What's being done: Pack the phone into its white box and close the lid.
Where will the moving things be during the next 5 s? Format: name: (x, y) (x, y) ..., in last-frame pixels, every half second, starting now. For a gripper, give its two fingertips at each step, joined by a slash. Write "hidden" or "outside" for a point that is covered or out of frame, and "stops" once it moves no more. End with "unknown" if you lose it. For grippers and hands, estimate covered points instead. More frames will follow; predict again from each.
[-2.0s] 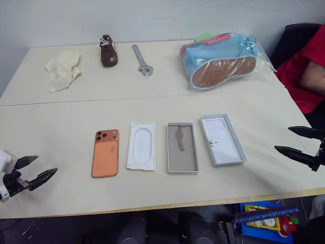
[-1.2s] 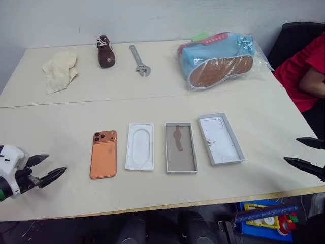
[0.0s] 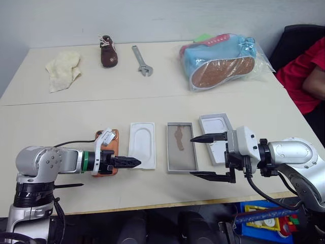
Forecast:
white insert tray: (142, 145) (149, 145) (153, 140) (148, 140) (159, 144) (171, 149) (176, 151) (176, 153) (175, 154) (179, 154) (176, 153)
box base with gray interior: (182, 147) (185, 147) (185, 148) (184, 148) (180, 150) (177, 153) (178, 153) (177, 154) (176, 154) (180, 154) (177, 154)
left gripper: (137, 163)/(141, 162) (145, 161)/(147, 161) (144, 159)/(146, 158) (137, 159)/(139, 159) (148, 163)/(149, 163) (161, 167)/(162, 166) (167, 168)/(169, 167) (165, 160)/(170, 166) (157, 149)/(165, 163) (147, 146)/(153, 167) (137, 148)/(142, 169)
right gripper: (190, 140)/(189, 172) (191, 141)/(191, 173) (193, 144)/(192, 175) (183, 167)/(183, 174) (185, 171)/(186, 183) (193, 168)/(196, 197) (209, 152)/(207, 182) (202, 146)/(200, 176) (191, 143)/(189, 168) (184, 149)/(184, 158) (169, 150)/(170, 152)

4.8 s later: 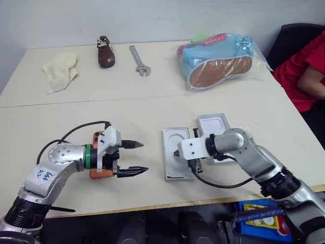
orange phone: (104, 154) (100, 156) (102, 155) (107, 154) (118, 151) (130, 148) (154, 150) (180, 150) (182, 151) (181, 151) (185, 153)
white insert tray: (178, 154) (173, 153) (175, 154) (178, 154) (178, 155) (178, 155) (180, 154) (184, 154) (183, 154) (183, 154) (186, 154)
box base with gray interior: (179, 154) (174, 154) (176, 154) (178, 155) (179, 155) (179, 155) (180, 155) (184, 155) stops
left gripper: (144, 145)/(149, 168) (127, 152)/(132, 170) (111, 158)/(116, 165) (104, 162)/(108, 161) (118, 161)/(122, 160) (132, 162)/(135, 161) (155, 169)/(158, 168) (183, 168)/(185, 167) (187, 167)/(193, 166) (186, 168)/(194, 166) (176, 171)/(181, 174)
right gripper: (173, 152)/(174, 154) (164, 147)/(164, 149) (147, 154)/(147, 156) (133, 159)/(133, 161) (136, 159)/(136, 161) (147, 156)/(147, 158) (188, 143)/(186, 158) (212, 141)/(207, 168) (211, 142)/(205, 169) stops

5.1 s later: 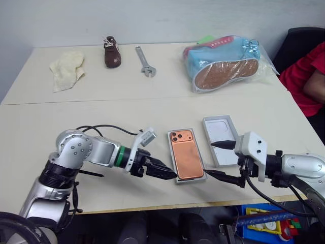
white box lid with phone picture: (225, 141) (227, 142) (221, 135) (188, 141) (155, 147) (149, 151) (160, 150) (175, 153) (183, 154) (190, 154) (193, 154)
left gripper: (174, 172)/(178, 176) (142, 137)/(142, 163) (148, 133)/(149, 160) (137, 137)/(139, 157) (125, 142)/(128, 154) (129, 144)/(130, 147) (149, 142)/(150, 143) (166, 138)/(166, 140) (166, 141)/(167, 143) (170, 144)/(170, 146) (182, 144)/(182, 145)
right gripper: (210, 144)/(203, 170) (222, 137)/(205, 148) (212, 146)/(210, 147) (183, 148)/(181, 149) (154, 151)/(151, 150) (150, 152)/(147, 151) (169, 153)/(166, 152) (193, 169)/(192, 174) (197, 185)/(196, 188) (198, 188)/(198, 190) (200, 172)/(200, 173)

